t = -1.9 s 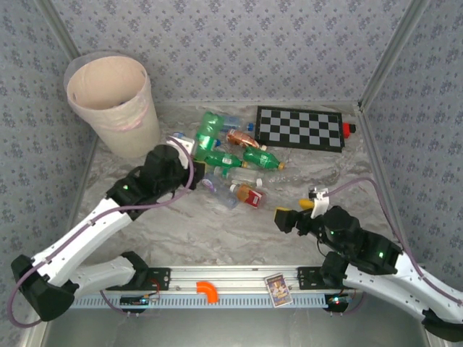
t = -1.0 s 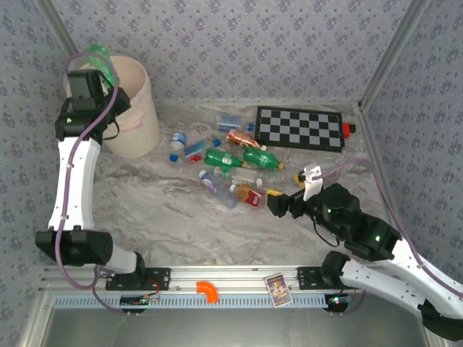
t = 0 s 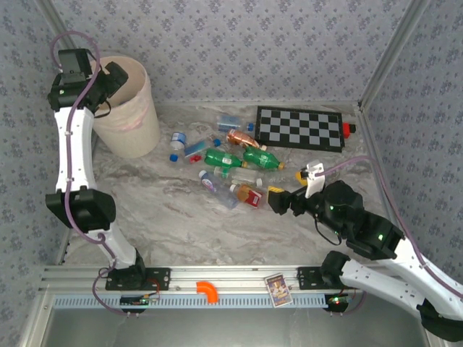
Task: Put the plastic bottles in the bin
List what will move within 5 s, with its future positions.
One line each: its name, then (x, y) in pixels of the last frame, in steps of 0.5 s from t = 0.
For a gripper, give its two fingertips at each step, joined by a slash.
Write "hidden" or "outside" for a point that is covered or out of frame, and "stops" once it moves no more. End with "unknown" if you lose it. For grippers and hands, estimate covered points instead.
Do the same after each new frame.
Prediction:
clear bottle with blue-white label: (178, 142) (178, 142) (178, 142) (178, 142) (178, 142) (179, 139) (178, 128) (178, 116) (177, 103) (117, 81) hidden
robot's left gripper: (98, 98)/(118, 77) (128, 115)/(151, 98) (169, 171)/(190, 158) (167, 169)/(185, 160) (169, 150)/(185, 146) (169, 140)/(186, 137) (173, 144)/(186, 142) (175, 133)/(187, 132) (165, 106)/(180, 104) (100, 86)/(115, 78) (84, 79)/(97, 68)
robot's right gripper: (269, 187)/(294, 175) (265, 186)/(290, 175) (257, 189)/(283, 179) (250, 191)/(275, 181) (239, 192)/(263, 182) (239, 191)/(263, 181) (235, 192)/(258, 182) (236, 190)/(259, 180) (235, 193)/(257, 182) (230, 194)/(253, 183) (228, 191)/(252, 180)

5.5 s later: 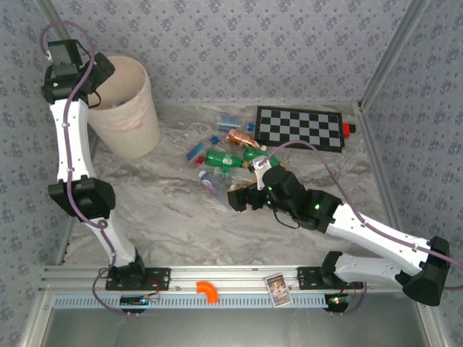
amber bottle with red label: (248, 195) (248, 195) (248, 195) (248, 195) (244, 194) (240, 192) (239, 191) (240, 181) (242, 166) (240, 172) (239, 172)
pale blue bottle with white cap: (218, 190) (218, 190) (218, 190) (218, 190) (214, 192) (206, 196) stops
robot's left gripper: (82, 85)/(102, 67) (108, 87)/(131, 70) (156, 127)/(182, 119) (181, 163)/(207, 162) (179, 165)/(204, 163) (178, 168)/(203, 166) (176, 176)/(201, 173) (177, 178)/(201, 173) (196, 170)/(211, 159) (217, 163)/(222, 151) (219, 168)/(224, 156)
robot's right gripper: (231, 192)/(255, 181) (254, 171)/(279, 173) (277, 172)/(296, 185) (267, 177)/(285, 188) (247, 194)/(266, 198) (241, 197)/(260, 198) (238, 193)/(254, 195) (239, 185)/(251, 186) (247, 171)/(259, 170) (243, 180)/(256, 176) (243, 180)/(257, 176)

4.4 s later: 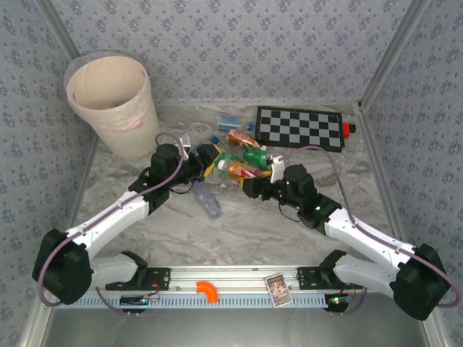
amber bottle with red label: (239, 172) (242, 173) (231, 167) (220, 161) (203, 150) (163, 120) (123, 90) hidden hidden hidden hidden
robot's left gripper: (213, 163)/(220, 151) (220, 166)/(224, 154) (221, 170)/(225, 160) (221, 167)/(223, 161) (177, 135)/(183, 130) (135, 101)/(144, 99) (92, 72)/(101, 68) (85, 59)/(94, 54) (88, 69)/(114, 55) (113, 85)/(138, 69) (154, 147)/(175, 134)
robot's right gripper: (243, 179)/(256, 175) (243, 180)/(257, 176) (241, 181)/(255, 176) (238, 181)/(259, 175) (237, 173)/(259, 165) (226, 156)/(249, 148) (220, 151)/(243, 142) (209, 145)/(231, 135) (210, 147)/(233, 138) (215, 148)/(237, 138) (228, 152)/(250, 142)

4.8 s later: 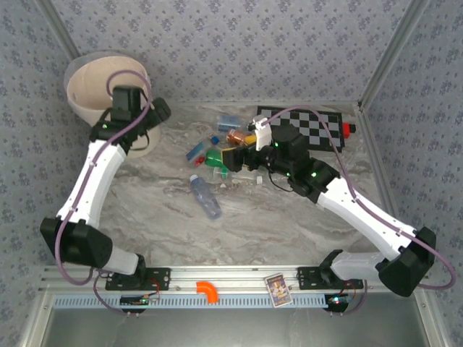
pale blue bottle with white cap: (206, 197) (206, 197) (206, 197) (205, 196) (197, 189) (190, 182) (158, 150) (128, 117) (126, 110) (124, 103) (123, 98)
robot's left gripper: (138, 122)/(161, 108) (173, 175)/(192, 162) (190, 195)/(206, 184) (194, 201)/(209, 190) (197, 194)/(206, 188) (185, 184)/(195, 177) (150, 148)/(161, 139) (107, 106)/(115, 94) (87, 88)/(91, 74) (94, 81)/(97, 63) (93, 85)/(97, 56)
robot's right gripper: (224, 151)/(246, 140) (231, 154)/(253, 144) (233, 153)/(255, 144) (234, 154)/(255, 145) (234, 154)/(256, 145) (236, 155)/(258, 146) (235, 157)/(256, 147) (230, 155)/(251, 143) (225, 155)/(247, 143) stops

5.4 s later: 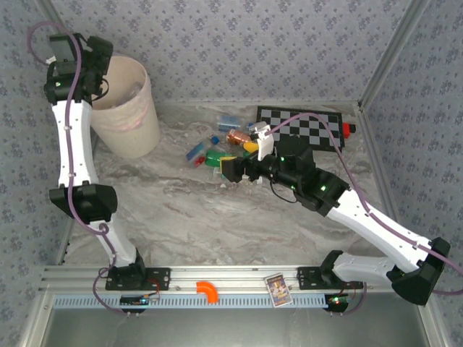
robot's left gripper: (97, 80)/(104, 49) (143, 109)/(159, 87) (177, 132)/(199, 128) (188, 133)/(207, 135) (192, 140)/(211, 145) (185, 146)/(203, 149) (187, 153)/(203, 156) (185, 143)/(200, 145) (172, 115)/(190, 115) (171, 133)/(195, 134) (181, 149)/(200, 150)
robot's right gripper: (222, 159)/(244, 146) (227, 160)/(250, 147) (231, 166)/(254, 155) (235, 165)/(259, 154) (239, 166)/(263, 155) (240, 166)/(264, 156) (239, 168)/(263, 158) (239, 168)/(263, 158) (237, 167)/(261, 157) stops

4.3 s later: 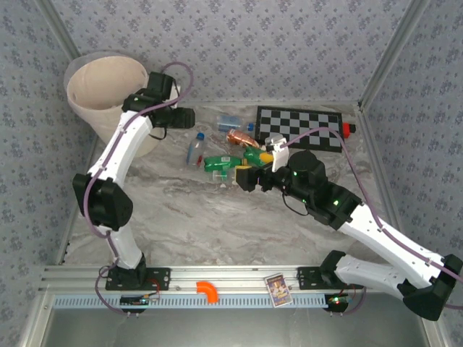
square clear bottle with red flower label: (196, 150) (196, 150) (196, 150) (196, 150) (162, 117) (128, 85) (117, 80) (106, 76) (102, 84) (105, 106) (105, 106)
robot's left gripper: (169, 121)/(189, 121) (176, 144)/(199, 145) (186, 153)/(202, 155) (189, 152)/(200, 153) (177, 121)/(188, 120) (120, 90)/(131, 82) (89, 89)/(93, 76) (91, 79)/(93, 66) (97, 87)/(99, 62) (104, 92)/(110, 65) (144, 121)/(160, 99)
robot's right gripper: (237, 167)/(260, 157) (235, 168)/(258, 158) (235, 168)/(258, 158) (237, 168)/(260, 157) (239, 169)/(262, 157) (237, 172)/(260, 159) (232, 173)/(256, 160) (230, 171)/(254, 159) (231, 170)/(256, 159) (232, 171)/(257, 160) (257, 172)/(282, 173)

